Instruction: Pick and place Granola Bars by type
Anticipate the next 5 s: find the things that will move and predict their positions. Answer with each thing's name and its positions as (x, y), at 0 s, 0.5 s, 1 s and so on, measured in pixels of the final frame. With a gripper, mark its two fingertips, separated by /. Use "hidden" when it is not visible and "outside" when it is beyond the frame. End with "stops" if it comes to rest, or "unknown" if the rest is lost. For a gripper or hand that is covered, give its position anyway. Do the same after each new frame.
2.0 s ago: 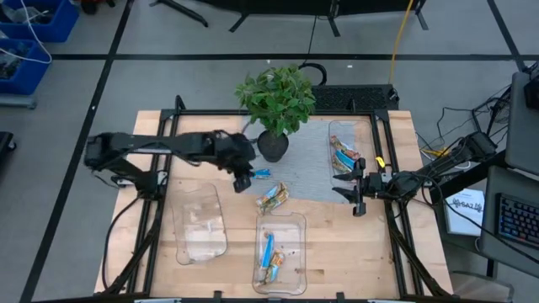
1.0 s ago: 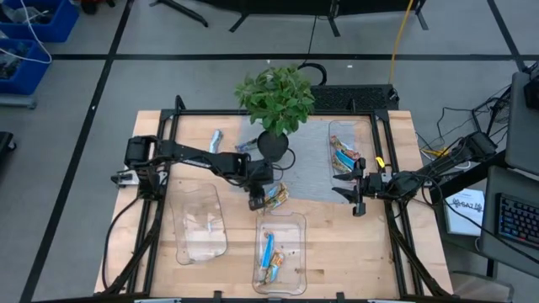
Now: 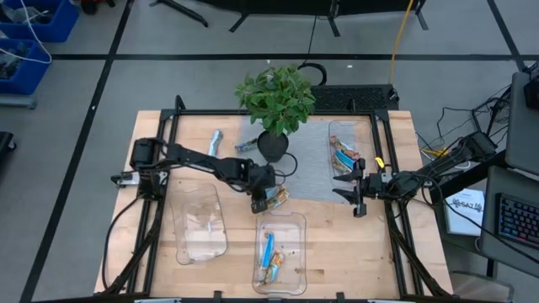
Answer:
gold and blue granola bar: (270, 194) (270, 194) (271, 195) (269, 190) (275, 189) (275, 197) (266, 193) (248, 179) (239, 187) (236, 210) (242, 153)
robot's left gripper: (265, 191)/(266, 198) (265, 194)/(266, 200) (265, 197)/(265, 197) (265, 190)/(265, 190) (271, 186)/(271, 186) (271, 196)/(271, 196) (264, 195)/(264, 195) (247, 182)/(247, 182) (239, 190)/(239, 190) (235, 212)/(235, 212) (243, 158)/(243, 158)

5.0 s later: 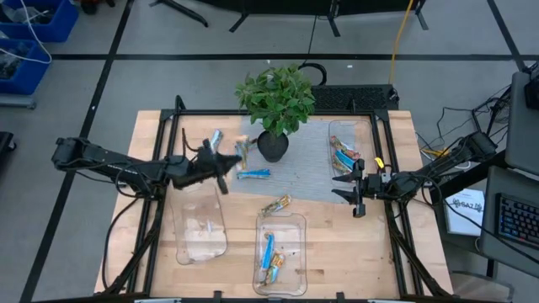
gold and blue granola bar: (242, 153) (229, 146) (243, 179) (258, 217) (274, 238) (280, 242) (282, 257) stops
robot's left gripper: (243, 158)/(243, 158) (224, 136)/(224, 136) (245, 182)/(245, 182) (254, 221)/(254, 221) (269, 238)/(269, 238) (273, 244)/(273, 244) (277, 242)/(276, 246) (277, 204)/(276, 211) (264, 189)/(265, 195) (255, 200)/(256, 205) (266, 204)/(265, 209)

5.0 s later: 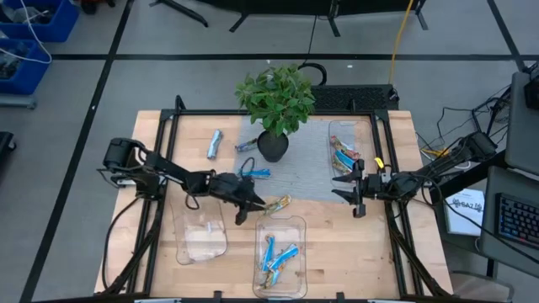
robot's left gripper: (266, 204)/(265, 209) (235, 173)/(235, 179) (252, 184)/(251, 190) (255, 201)/(254, 206) (259, 206)/(259, 211) (260, 207)/(260, 212) (260, 206)/(260, 211) (260, 206)/(260, 210) (261, 206)/(261, 206) (266, 199)/(266, 199) (263, 188)/(263, 188)

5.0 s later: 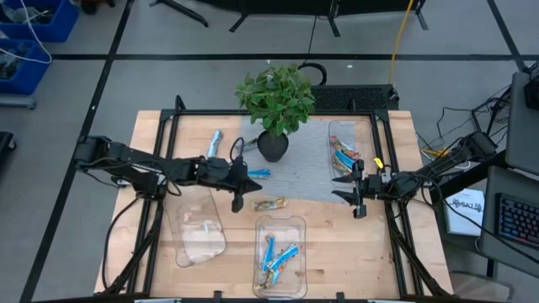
gold granola bar: (270, 205) (270, 205) (272, 205) (277, 202) (281, 203) (283, 212) (280, 239) (284, 245) stops
robot's left gripper: (263, 188)/(263, 188) (262, 200)/(262, 208) (261, 203)/(262, 215) (263, 204)/(263, 206) (270, 200)/(270, 201) (268, 212)/(268, 213) (264, 239)/(264, 241) (270, 243)/(270, 244) (277, 240)/(275, 249) (271, 212)/(269, 223) (216, 150)/(221, 155)

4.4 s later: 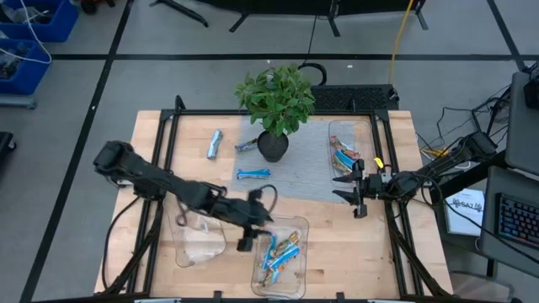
blue and white granola bar: (215, 144) (215, 144) (215, 144) (215, 144) (216, 143) (216, 141) (222, 136) (225, 167) (218, 185) (210, 200) (200, 213)
robot's left gripper: (276, 223)/(274, 235) (225, 154)/(230, 161) (214, 148)/(219, 150) (208, 148)/(213, 149) (210, 152)/(215, 153) (215, 149)/(216, 150) (223, 146)/(223, 146) (223, 176)/(223, 176) (215, 197)/(215, 197) (206, 215)/(206, 216) (196, 225)/(196, 226)

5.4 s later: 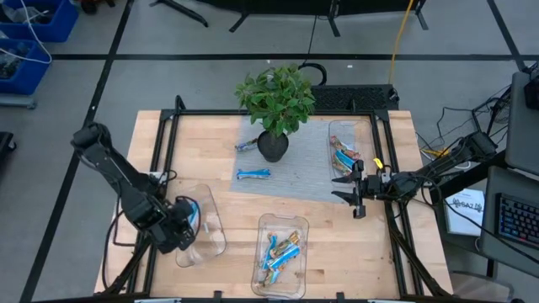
blue and white granola bar: (192, 218) (196, 215) (203, 214) stops
robot's left gripper: (189, 228)/(189, 229) (193, 224)/(193, 224) (199, 223)/(201, 226) (203, 218)/(205, 222) (207, 185)/(209, 190) (195, 150)/(199, 154) (205, 161)/(207, 165) (210, 147)/(212, 151) (214, 135)/(214, 135) (230, 138)/(234, 144) (236, 144)/(241, 151)

